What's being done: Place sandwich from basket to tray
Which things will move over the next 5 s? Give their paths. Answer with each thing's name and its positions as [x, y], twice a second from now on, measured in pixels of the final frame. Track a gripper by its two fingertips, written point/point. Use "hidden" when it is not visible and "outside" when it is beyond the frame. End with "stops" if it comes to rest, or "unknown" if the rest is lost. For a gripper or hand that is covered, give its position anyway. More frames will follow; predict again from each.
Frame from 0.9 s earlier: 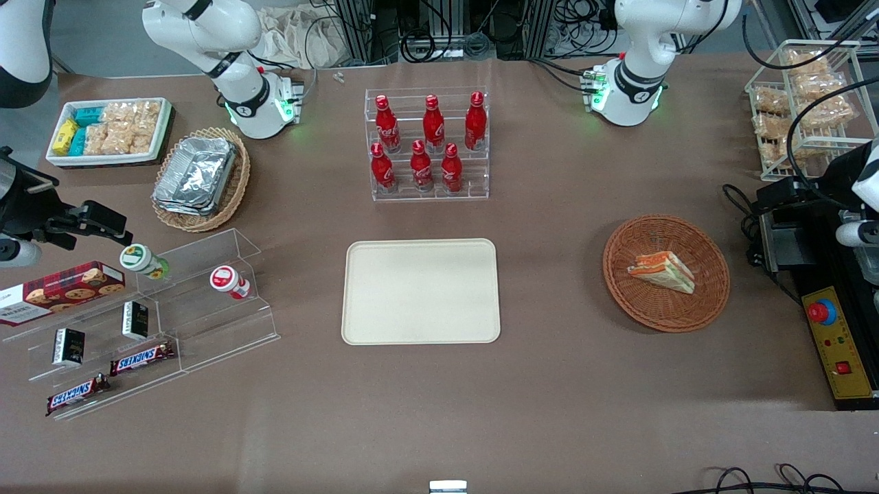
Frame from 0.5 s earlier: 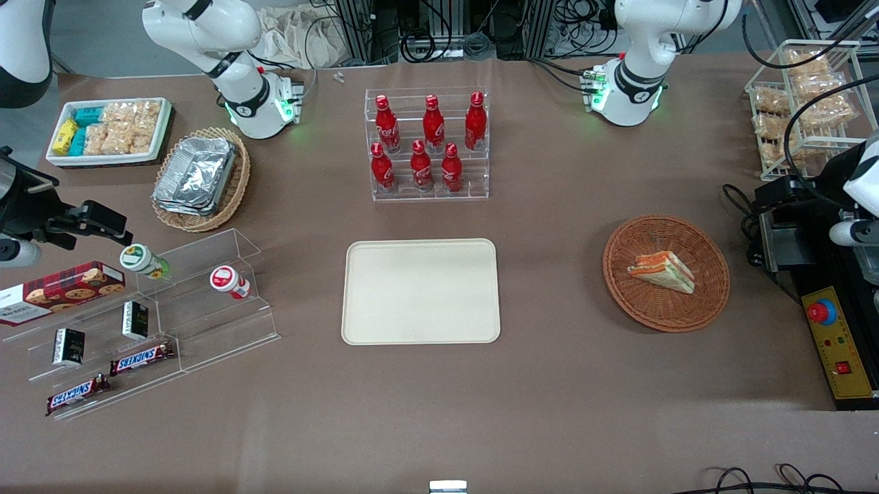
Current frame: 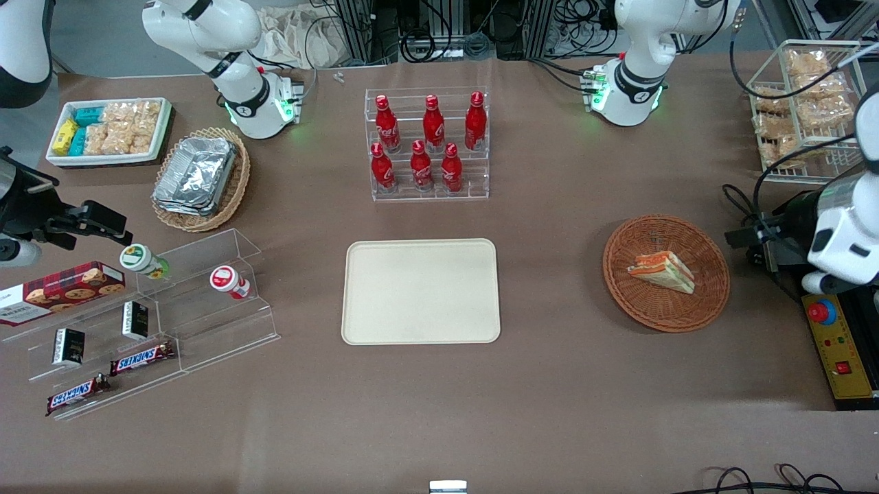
wrapped triangular sandwich: [662, 272] [662, 272] [662, 272] [662, 272] [662, 272] [668, 254] [566, 248] [504, 282] [473, 297] stops
gripper: [728, 240]/[775, 224] [690, 264]/[720, 233] [667, 278]/[681, 242] [653, 277]/[665, 243] [658, 275]/[663, 260] [658, 246]/[664, 239] [550, 230]/[559, 227] [489, 264]/[497, 263] [461, 280]/[470, 279] [457, 287]/[493, 285] [561, 264]/[609, 258]

